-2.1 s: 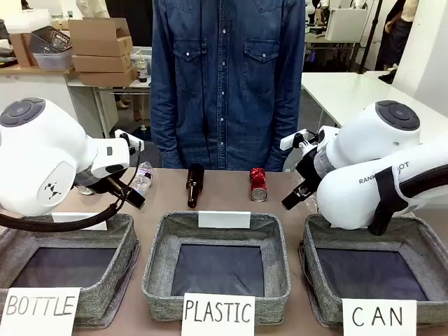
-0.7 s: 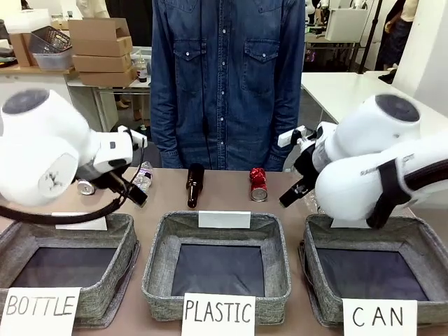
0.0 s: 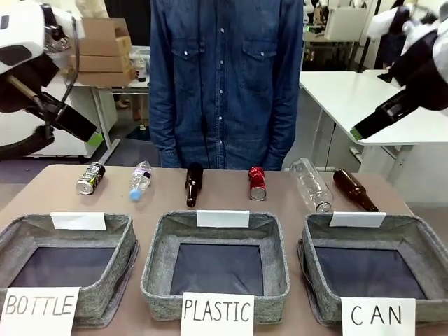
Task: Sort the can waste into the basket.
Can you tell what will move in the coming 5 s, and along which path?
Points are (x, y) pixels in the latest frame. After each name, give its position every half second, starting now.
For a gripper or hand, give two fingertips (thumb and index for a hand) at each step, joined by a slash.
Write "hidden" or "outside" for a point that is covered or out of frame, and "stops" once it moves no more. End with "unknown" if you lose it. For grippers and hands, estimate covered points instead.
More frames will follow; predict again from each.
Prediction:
large clear plastic bottle: (312, 186) (312, 186) (312, 186) (312, 186) (314, 186) (284, 161) (244, 137) (212, 126) (208, 232) (211, 265) (215, 265)
hand on the right: outside outside outside (266, 144)/(267, 153) (284, 167)/(305, 172) (269, 144)/(299, 162) (241, 116)/(251, 148) (222, 110)/(205, 150) (209, 217)/(224, 241) (207, 247)/(230, 263) (236, 149)/(234, 159)
robot's left gripper: (99, 144)/(65, 123) (110, 145)/(85, 137) outside outside outside stops
robot's right gripper: (390, 112)/(355, 133) (388, 144)/(358, 154) outside outside outside outside (385, 142)/(371, 111) (357, 143)/(342, 118) outside outside outside

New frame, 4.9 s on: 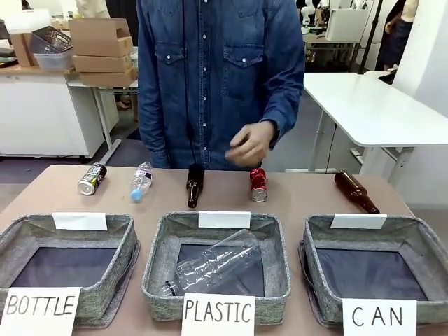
brown glass bottle: (195, 184) (195, 184) (195, 184) (195, 184) (195, 184) (195, 184) (189, 177) (200, 121) (201, 77) (175, 108) (98, 185)
crushed red can: (258, 184) (258, 184) (258, 184) (258, 184) (258, 184) (258, 184) (258, 184) (262, 183) (283, 177) (331, 170) (397, 194)
hand on the left: outside outside outside outside (181, 161)/(176, 166) (203, 179)/(180, 187) (202, 173)/(180, 187) (203, 114)/(206, 134) (194, 66)/(225, 85) (175, 89)/(206, 109) (112, 165)/(92, 175)
hand on the right: (231, 145)/(227, 155) (255, 165)/(260, 174) outside outside outside outside outside outside outside outside outside
robot's right gripper: outside (373, 153)/(352, 139) (300, 169)/(276, 161) (304, 165)/(278, 158) (277, 176)/(252, 175) (270, 189)/(244, 191) (262, 191)/(256, 192) (261, 192)/(260, 192) (265, 193)/(264, 193) (317, 184)/(317, 184) (381, 216)/(381, 216)

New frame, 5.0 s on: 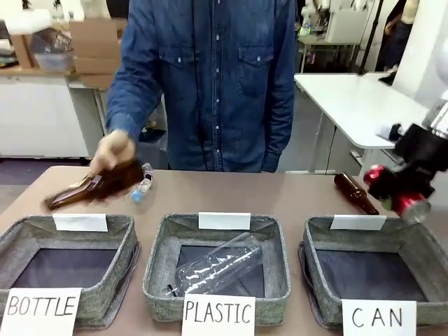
small plastic bottle with blue cap: (141, 181) (141, 181) (141, 181) (141, 181) (141, 181) (141, 181) (141, 181) (141, 181) (141, 182) (140, 182) (155, 138)
brown glass bottle: (98, 185) (53, 247) (49, 263) (56, 267) stops
crushed red can: (397, 194) (409, 208) (379, 240) (340, 276) stops
hand on the left: (112, 165)/(92, 175) (76, 240)/(32, 246) (85, 220)/(43, 228) (105, 176)/(71, 188) outside outside outside (187, 159)/(185, 167) (173, 167)/(165, 174) (155, 177)/(140, 183) (156, 130)/(151, 140)
robot's left gripper: outside outside outside outside outside outside outside outside outside outside (55, 148)/(31, 164)
robot's right gripper: (381, 216)/(381, 216) (390, 234)/(390, 234) (402, 240)/(380, 234) (404, 240)/(378, 233) (409, 236)/(377, 227) (384, 175)/(371, 150) (382, 147)/(384, 112) (382, 152)/(382, 119) stops

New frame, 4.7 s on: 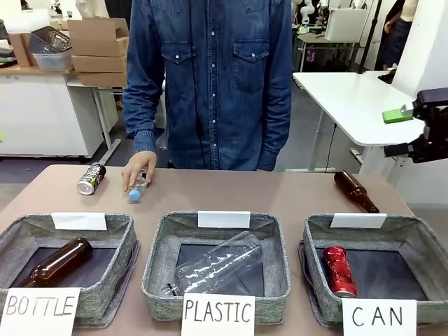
black and yellow drink can: (92, 178) (92, 178) (92, 178) (92, 178) (92, 178) (92, 178) (92, 178) (91, 178) (90, 178) (83, 175) (67, 168)
small plastic bottle with blue cap: (139, 182) (166, 109) (190, 52) (200, 60) (211, 68) (188, 216) (181, 265) stops
hand on the left: (148, 181)/(130, 187) (160, 96)/(165, 110) (172, 32)/(197, 50) (182, 47)/(214, 62) (193, 62)/(232, 74) (175, 200)/(172, 236) (190, 239)/(171, 262) outside outside outside outside
robot's left gripper: (6, 140)/outside (51, 143)/(30, 162) outside (11, 131)/outside (73, 164)/(44, 172) (74, 164)/(46, 171) (95, 176)/(69, 179) (102, 186)/(78, 185) (99, 185)/(83, 185) (96, 184)/(84, 183) (93, 185)/(82, 184)

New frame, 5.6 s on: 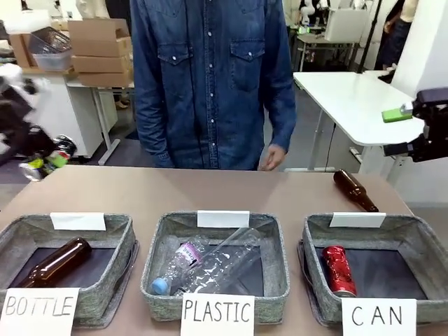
black and yellow drink can: (48, 158) (25, 202) (103, 185) (201, 184) (311, 209) (360, 241) (391, 266) (411, 287) (406, 292) (402, 292) (402, 292)
brown glass bottle: (355, 191) (355, 191) (311, 163) (285, 146) hidden (216, 91) (201, 82) (175, 67) (69, 235) (78, 256) (85, 267)
hand on the left: outside outside outside outside outside (207, 90)/(223, 105) outside outside (91, 230)/(63, 228) (98, 253)/(67, 251) (94, 225)/(83, 234)
hand on the right: (262, 167)/(267, 171) (347, 176)/(369, 179) (299, 154)/(319, 166) (252, 130)/(263, 145) (219, 104)/(212, 117) (224, 93)/(209, 106) (238, 115)/(227, 127) (257, 160)/(258, 168) (262, 169)/(266, 176) stops
robot's left gripper: (65, 165)/(56, 165) (32, 210)/(31, 208) (54, 193)/(52, 190) (228, 195)/(228, 186) (321, 227)/(324, 217) (376, 269)/(379, 257) (378, 262)/(382, 241) (374, 260)/(379, 234) (372, 260)/(377, 232) (368, 262)/(374, 234) (362, 256)/(366, 229)
robot's right gripper: (384, 152)/(383, 118) (384, 152)/(383, 118) (384, 152)/(383, 118) outside outside outside stops

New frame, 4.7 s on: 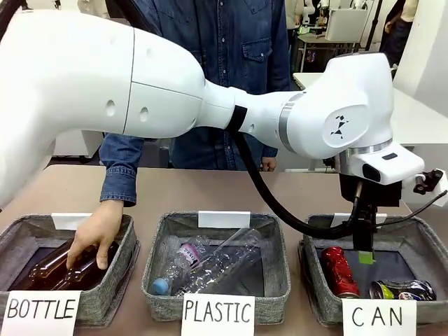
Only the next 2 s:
hand on the left: (102, 267)/(69, 267) (124, 202)/(115, 208) (169, 167)/(162, 170) outside outside
robot's left gripper: (368, 262)/(373, 234) (344, 239)/(347, 214) (252, 150)/(244, 136) (111, 102)/(106, 120) (31, 112)/(42, 148)
robot's right gripper: outside outside outside (355, 125)/(354, 94) (313, 129)/(309, 98)

